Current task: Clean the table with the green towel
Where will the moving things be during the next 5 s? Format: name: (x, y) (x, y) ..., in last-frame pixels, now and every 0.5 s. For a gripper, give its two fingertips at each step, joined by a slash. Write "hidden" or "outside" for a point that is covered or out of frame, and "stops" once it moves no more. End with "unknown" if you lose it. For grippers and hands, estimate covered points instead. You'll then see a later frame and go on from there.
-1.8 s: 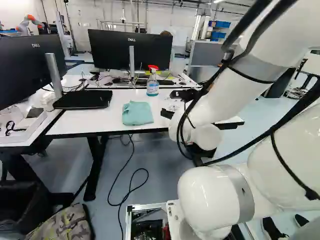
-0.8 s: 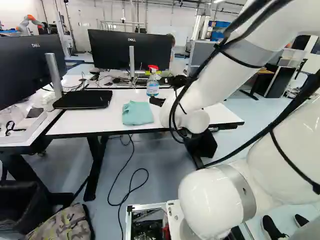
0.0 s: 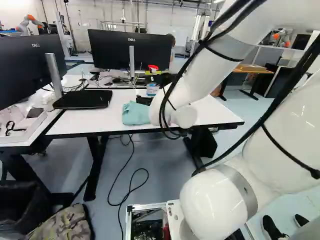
green towel: (138, 113) (138, 113) (138, 113) (138, 114) (138, 114) (138, 114) (138, 113) (138, 112) (138, 110) (141, 109) (148, 109)
robot's right gripper: (139, 97)/(160, 94) (133, 102)/(153, 98) (132, 110)/(151, 106) (130, 111)/(148, 108) (130, 111)/(148, 108) (130, 112)/(148, 108) (137, 111)/(140, 110) (138, 108)/(139, 108) (137, 103)/(139, 103) (142, 101)/(144, 101) (150, 101)/(152, 101)

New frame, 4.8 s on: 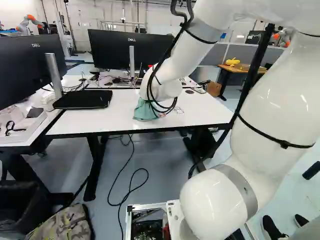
green towel: (146, 109) (153, 109) (160, 109) (167, 109) (170, 109) (171, 110) (171, 111) (171, 113) (171, 113) (175, 115) (177, 113)
robot's right gripper: (147, 101)/(148, 101) (155, 101)/(156, 101) (162, 101)/(164, 101) (170, 100)/(171, 100) (174, 100)/(175, 100) (173, 103)/(175, 103) (173, 105)/(175, 105) (173, 109)/(175, 109) (174, 110)/(176, 110) (180, 111)/(182, 111) (186, 109)/(188, 110)

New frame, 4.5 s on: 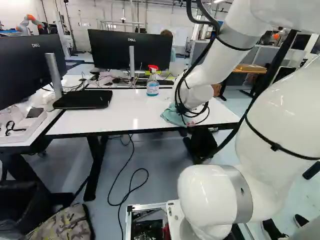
green towel: (175, 115) (177, 113) (178, 110) (179, 109) (176, 109) (173, 110) (174, 113) (178, 114) (180, 112) (180, 109) (174, 108)
robot's right gripper: (180, 111)/(182, 111) (186, 109)/(188, 110) (184, 106)/(185, 106) (177, 104)/(179, 104) (171, 104)/(172, 104) (169, 107)/(170, 107) (173, 110)/(174, 110) (180, 109)/(182, 109) (184, 107)/(186, 107) (179, 105)/(180, 105) (171, 104)/(173, 104)

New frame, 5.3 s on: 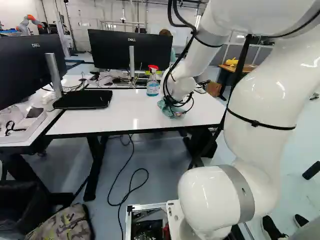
green towel: (170, 109) (168, 109) (165, 109) (163, 109) (162, 109) (163, 111) (163, 111) (166, 108) (171, 107) stops
robot's right gripper: (168, 105)/(169, 105) (164, 107)/(166, 107) (164, 103)/(166, 103) (161, 103)/(163, 103) (161, 104)/(162, 104) (161, 106)/(163, 106) (161, 105)/(163, 106) (165, 99)/(167, 100) (171, 98)/(172, 98) (173, 96)/(175, 96) (173, 99)/(174, 99)

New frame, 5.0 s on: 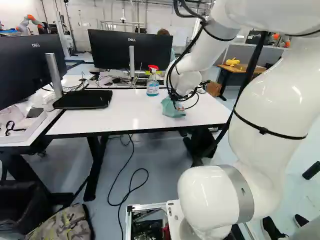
green towel: (173, 106) (173, 108) (173, 108) (173, 109) (175, 109) (176, 111) (176, 113) (174, 112) (171, 109) (172, 108) (174, 109)
robot's right gripper: (173, 99)/(174, 99) (172, 104)/(174, 104) (172, 105)/(173, 105) (172, 106)/(174, 107) (178, 106)/(180, 106) (183, 108)/(184, 108) (180, 111)/(181, 111) (172, 110)/(174, 111) (171, 107)/(172, 107) (174, 105)/(176, 105) (179, 106)/(181, 107)

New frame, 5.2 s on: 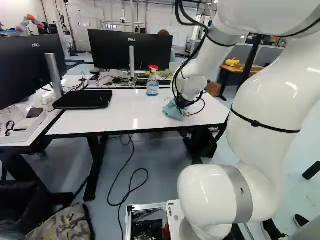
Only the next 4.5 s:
green towel: (174, 109) (173, 113) (171, 111) (169, 109) (170, 108) (169, 107) (166, 105) (162, 107) stops
robot's right gripper: (179, 108)/(181, 108) (176, 111)/(178, 111) (170, 109)/(171, 109) (171, 106)/(172, 106) (174, 105)/(176, 105) (172, 102)/(173, 102) (165, 99)/(166, 99) (158, 101)/(160, 101) stops

